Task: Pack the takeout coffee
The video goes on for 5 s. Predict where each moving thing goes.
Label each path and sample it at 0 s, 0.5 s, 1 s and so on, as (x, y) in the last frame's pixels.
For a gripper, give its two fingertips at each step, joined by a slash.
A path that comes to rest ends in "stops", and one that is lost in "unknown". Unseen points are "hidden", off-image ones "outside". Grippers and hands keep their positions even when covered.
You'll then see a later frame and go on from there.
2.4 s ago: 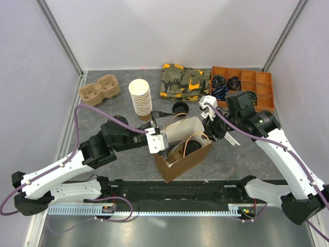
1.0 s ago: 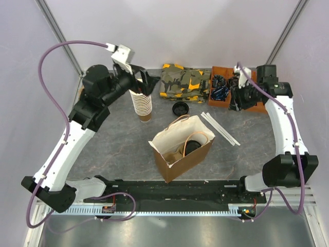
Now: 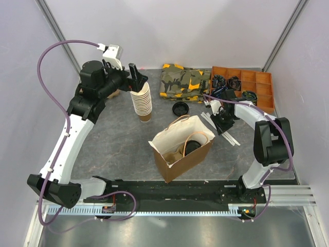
white paper-wrapped straw: (224, 129) (224, 129) (224, 128) (226, 127) (226, 127) (226, 127) (226, 127) (225, 128) (226, 131) (236, 103) (237, 62)
robot's left gripper: (130, 73)/(147, 77) (131, 74)/(148, 77) (133, 75)/(149, 78) (135, 75)/(150, 79) (135, 75)/(151, 80) (136, 76)/(151, 80) (135, 76)/(151, 81) (134, 81)/(150, 85) (135, 84)/(150, 88) (136, 87)/(151, 92) (140, 82)/(153, 89)
robot's right gripper: (219, 134)/(221, 133) (219, 135)/(221, 134) (220, 133)/(222, 132) (219, 135)/(220, 134) (217, 134)/(218, 132) (224, 124)/(226, 123) (224, 126)/(226, 125) (223, 127)/(226, 125) (225, 129)/(225, 129) (236, 108)/(236, 108) (241, 56)/(241, 56)

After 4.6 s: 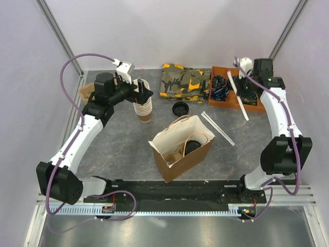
white paper-wrapped straw: (239, 96) (237, 51) (211, 51) (189, 61) (180, 73) (171, 79) (161, 111) (169, 131) (174, 141) (178, 146) (179, 148)
robot's left gripper: (138, 86)/(152, 92) (141, 80)/(154, 88) (149, 59)/(160, 69) (169, 52)/(177, 65) (171, 50)/(178, 60) (172, 61)/(172, 61) (157, 94)/(157, 94) (181, 125)/(181, 125) (185, 135)/(185, 135) (182, 127)/(185, 142) (166, 110)/(168, 136)
robot's right gripper: (238, 94)/(238, 94) (237, 50)/(237, 50) (209, 52)/(209, 52) (192, 57)/(192, 57) (180, 75)/(180, 75) (174, 82)/(187, 66) (199, 70)/(218, 55) (205, 76)/(223, 64) (206, 83)/(224, 71) (208, 86)/(226, 75) (206, 85)/(223, 75)

